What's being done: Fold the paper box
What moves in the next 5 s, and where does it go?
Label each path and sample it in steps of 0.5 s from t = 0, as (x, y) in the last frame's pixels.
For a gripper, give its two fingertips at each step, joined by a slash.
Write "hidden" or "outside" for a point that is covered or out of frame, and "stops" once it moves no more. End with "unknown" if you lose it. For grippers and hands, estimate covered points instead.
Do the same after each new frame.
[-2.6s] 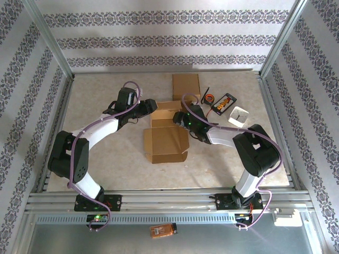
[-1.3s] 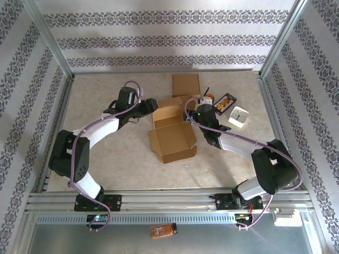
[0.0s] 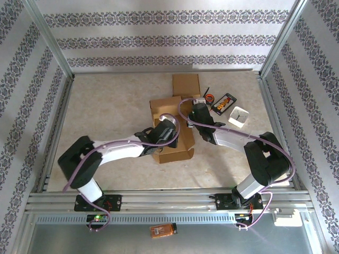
brown cardboard box with flaps: (172, 130) (173, 128) (174, 127) (175, 126) (175, 127) (175, 128) (174, 128) (173, 128) (174, 128) (179, 128) (178, 126)
robot's left gripper: (176, 136)/(176, 136) (187, 137)/(187, 137) (187, 138)/(187, 138) (189, 138)/(189, 138) (189, 138)/(189, 138) (182, 134)/(187, 134) (164, 117)/(172, 117) (148, 96)/(160, 93) (156, 103)/(165, 99) (159, 107)/(166, 103) (159, 107)/(166, 103)
robot's right gripper: (193, 114)/(193, 114) (195, 115)/(195, 115) (196, 117)/(196, 117) (196, 118)/(196, 118) (195, 122)/(195, 122) (195, 122)/(195, 122) (195, 123)/(196, 123) (196, 123)/(196, 123) (194, 122)/(194, 122) (185, 120)/(187, 120) (176, 121)/(180, 121)

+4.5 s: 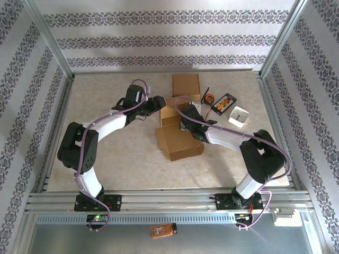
brown cardboard box with flaps: (179, 128) (178, 126) (178, 125) (178, 125) (178, 125) (178, 125) (178, 125) (178, 124) (176, 123) (169, 125) (164, 134)
robot's left gripper: (159, 107)/(166, 103) (159, 107)/(166, 103) (158, 107)/(165, 103) (155, 107)/(165, 102) (151, 104)/(163, 100) (154, 104)/(166, 100) (155, 104)/(166, 102) (156, 105)/(167, 103) (155, 105)/(166, 103) (144, 108)/(158, 105) (133, 110)/(146, 104)
robot's right gripper: (186, 120)/(187, 120) (177, 121)/(180, 121) (179, 122)/(183, 122) (198, 104)/(209, 103) (197, 108)/(209, 102) (196, 112)/(204, 102) (189, 114)/(194, 104) (184, 113)/(188, 104) (182, 106)/(185, 102) (176, 105)/(176, 104) (172, 116)/(172, 116)

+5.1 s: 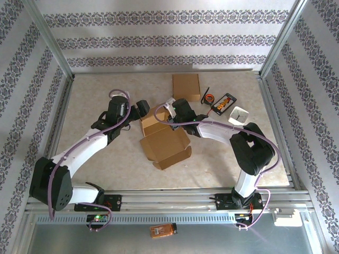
brown cardboard box with flaps: (163, 137) (164, 134) (165, 132) (159, 134) (158, 136) (159, 137) (161, 137) (162, 134) (163, 132) (175, 121) (187, 122)
robot's left gripper: (133, 111)/(146, 105) (138, 116)/(149, 111) (138, 116)/(149, 111) (136, 118)/(147, 113) (134, 119)/(146, 113) (136, 116)/(145, 111) (139, 117)/(148, 112) (140, 117)/(148, 112) (140, 117)/(149, 112) (132, 112)/(144, 106) (113, 109)/(127, 103)
robot's right gripper: (172, 116)/(172, 116) (167, 115)/(170, 114) (166, 115)/(168, 114) (168, 117)/(168, 117) (165, 118)/(166, 118) (167, 120)/(167, 120) (167, 121)/(172, 119) (171, 115)/(177, 113) (169, 109)/(170, 109) (171, 110)/(171, 110) (176, 92)/(176, 91)

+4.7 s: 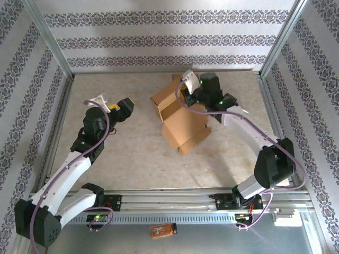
brown cardboard box with flaps: (180, 116) (192, 126) (185, 128) (183, 130) (182, 131) (182, 131) (182, 131) (182, 131) (180, 132) (176, 129) (173, 130)
robot's left gripper: (117, 105)/(130, 99) (113, 111)/(128, 106) (108, 114)/(123, 108) (107, 115)/(122, 109) (119, 113)/(136, 111) (144, 108)/(157, 106) (153, 109)/(164, 106) (164, 113)/(169, 110) (168, 113)/(169, 113) (167, 107)/(167, 107) (167, 106)/(167, 106)
robot's right gripper: (182, 90)/(182, 90) (170, 115)/(170, 114) (158, 139)/(158, 139) (159, 147)/(157, 146) (163, 143)/(157, 132) (201, 98)/(215, 99) (205, 111)/(216, 120) (203, 115)/(206, 118) (197, 116)/(199, 117) (204, 102)/(215, 105) (200, 97)/(218, 92)

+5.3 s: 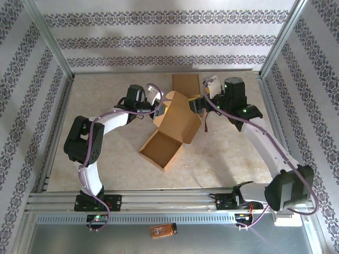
brown cardboard box with flaps: (172, 130) (171, 131) (169, 130) (175, 127) (177, 115) (177, 120) (177, 121) (172, 121) (169, 122) stops
robot's left gripper: (167, 108)/(167, 108) (167, 109)/(167, 109) (166, 108)/(166, 108) (154, 101)/(162, 109) (139, 101)/(152, 109) (145, 102)/(156, 112) (154, 101)/(157, 105) (157, 102)/(157, 103) stops
robot's right gripper: (190, 100)/(206, 91) (184, 111)/(195, 104) (185, 109)/(188, 107) (182, 102)/(182, 102) (175, 95)/(175, 95) (174, 100)/(174, 100) (174, 101)/(174, 101) (173, 104)/(174, 96) (182, 106)/(193, 96) (187, 109)/(197, 104) (187, 109)/(194, 107)

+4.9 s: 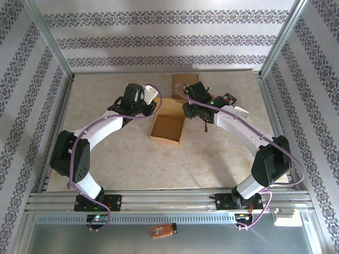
brown cardboard box with flaps: (168, 121) (168, 121) (167, 118) (167, 117) (167, 119) (167, 122) (167, 127) stops
robot's left gripper: (155, 102)/(155, 103) (154, 102)/(154, 102) (153, 100)/(153, 100) (152, 103)/(152, 103) (151, 105)/(151, 105) (150, 110)/(150, 110) (151, 115)/(151, 115) (152, 128)/(154, 128) (147, 136)/(152, 136) (147, 140)/(154, 140) (138, 125)/(146, 122)
robot's right gripper: (188, 109)/(195, 107) (185, 110)/(190, 109) (183, 106)/(183, 106) (181, 103)/(182, 103) (181, 106)/(181, 106) (180, 110)/(180, 110) (182, 117)/(182, 117) (182, 125)/(184, 124) (182, 133)/(186, 132) (180, 137)/(191, 135) (192, 114)/(203, 116)

